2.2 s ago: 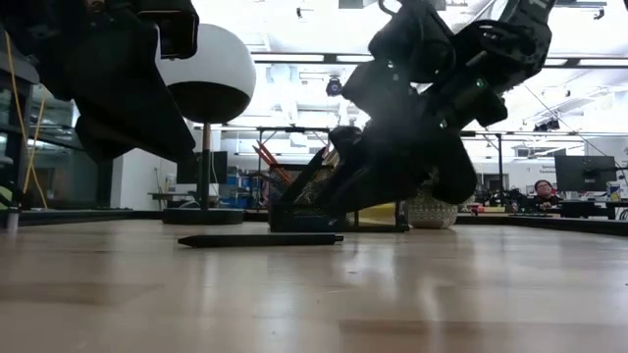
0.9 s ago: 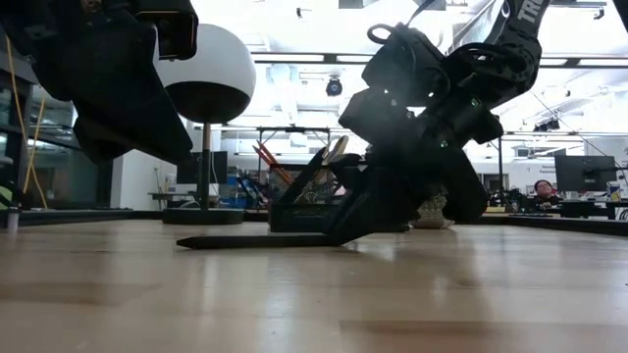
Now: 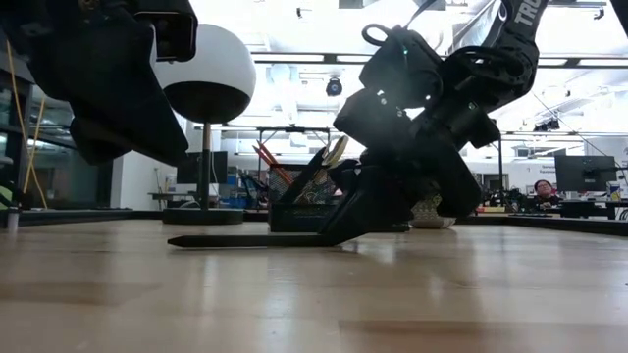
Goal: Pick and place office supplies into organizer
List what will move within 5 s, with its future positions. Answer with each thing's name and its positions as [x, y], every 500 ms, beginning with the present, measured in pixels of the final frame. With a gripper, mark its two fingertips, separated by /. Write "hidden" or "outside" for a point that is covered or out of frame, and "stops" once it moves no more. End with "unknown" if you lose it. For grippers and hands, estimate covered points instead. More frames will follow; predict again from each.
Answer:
black pen: [251, 241] [292, 187] [321, 130] [324, 109] [307, 128] [311, 143] [313, 164] [305, 176] [303, 180] stops
robot's left gripper: [180, 126]/[180, 117] [166, 126]/[166, 116] [180, 131]/[180, 123] [188, 130]/[189, 122] [189, 130]/[189, 122] [189, 130]/[189, 122] [192, 129]/[193, 122] [193, 129]/[193, 122] [196, 129]/[197, 122] [200, 125]/[201, 118] [216, 107]/[217, 99]
robot's right gripper: [346, 280]/[343, 278] [347, 218]/[345, 217] [370, 126]/[368, 126] [358, 90]/[357, 90] [342, 110]/[342, 110] [349, 121]/[348, 121] [347, 136]/[346, 136] [334, 137]/[331, 136] [334, 130]/[331, 128] [338, 88]/[338, 88] [337, 83]/[337, 83]

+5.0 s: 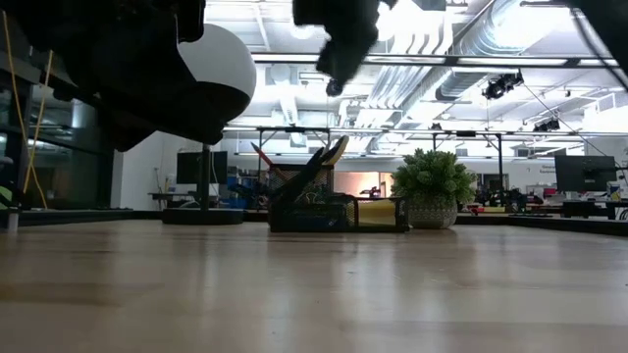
robot's left gripper: [216, 107]/[217, 99] [219, 106]/[220, 98] [320, 20]/[323, 10] [345, 23]/[347, 14] [348, 24]/[350, 15] [348, 24]/[350, 15] [347, 23]/[350, 14] outside outside [192, 13]/[192, 13] [172, 11]/[172, 11]
robot's right gripper: [337, 83]/[337, 83] [399, 107]/[399, 107] [451, 109]/[451, 109] [481, 98]/[481, 98] [506, 44]/[506, 44] [529, 71]/[529, 71] [501, 77]/[501, 77] [500, 82]/[498, 83] stops

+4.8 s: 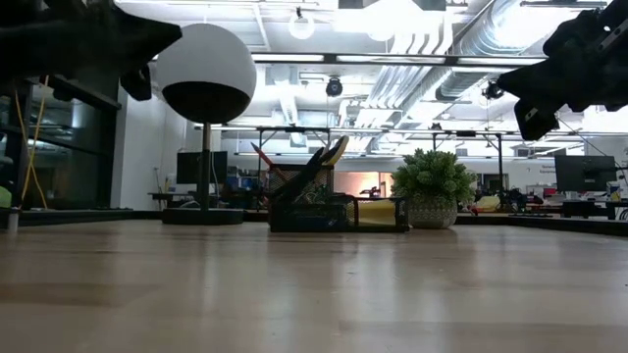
robot's left gripper: [178, 10]/[178, 9] [162, 11]/[162, 11] [155, 31]/[155, 31] [150, 53]/[150, 53] stops

